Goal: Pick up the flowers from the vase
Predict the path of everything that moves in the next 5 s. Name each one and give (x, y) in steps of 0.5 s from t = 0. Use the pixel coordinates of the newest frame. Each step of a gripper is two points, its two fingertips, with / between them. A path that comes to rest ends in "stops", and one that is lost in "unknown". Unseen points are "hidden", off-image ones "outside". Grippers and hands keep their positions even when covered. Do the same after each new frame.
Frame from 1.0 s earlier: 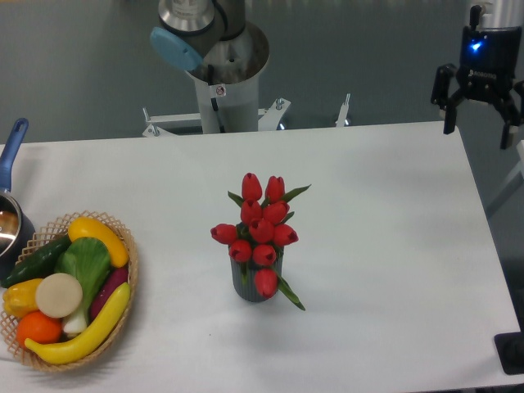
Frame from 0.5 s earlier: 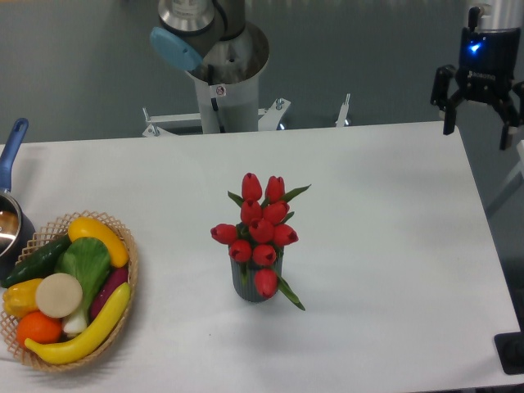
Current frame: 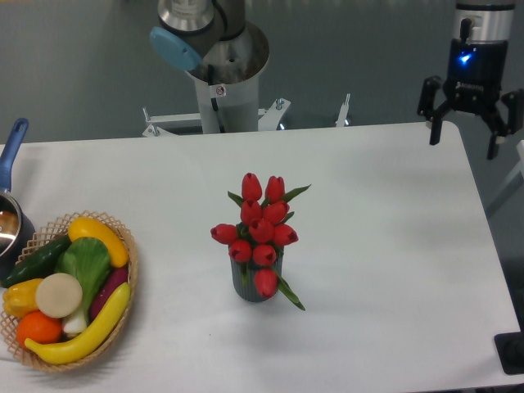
gripper: (492, 153)/(438, 141) (466, 171)/(411, 158) (432, 189)/(381, 172) (391, 212)/(343, 190) (350, 224)/(305, 197) (309, 230)/(269, 200) (282, 239)/(245, 206) (280, 252)/(244, 218) (281, 255)/(245, 221) (269, 254)/(246, 232) (268, 252)/(248, 233)

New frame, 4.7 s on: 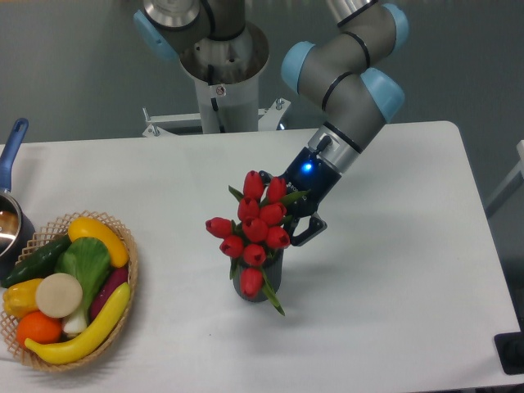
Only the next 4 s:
red tulip bouquet: (254, 234) (261, 238) (265, 234) (273, 225) (286, 211) (299, 195) (311, 179) (334, 165) (397, 158)
gripper: (268, 254)/(246, 232) (271, 251)/(250, 233) (279, 246)/(256, 227) (287, 237)/(261, 218) (289, 227)/(262, 208) (301, 212)/(274, 192) (311, 199)/(283, 178) (322, 189)/(294, 169) (382, 180)/(351, 162)

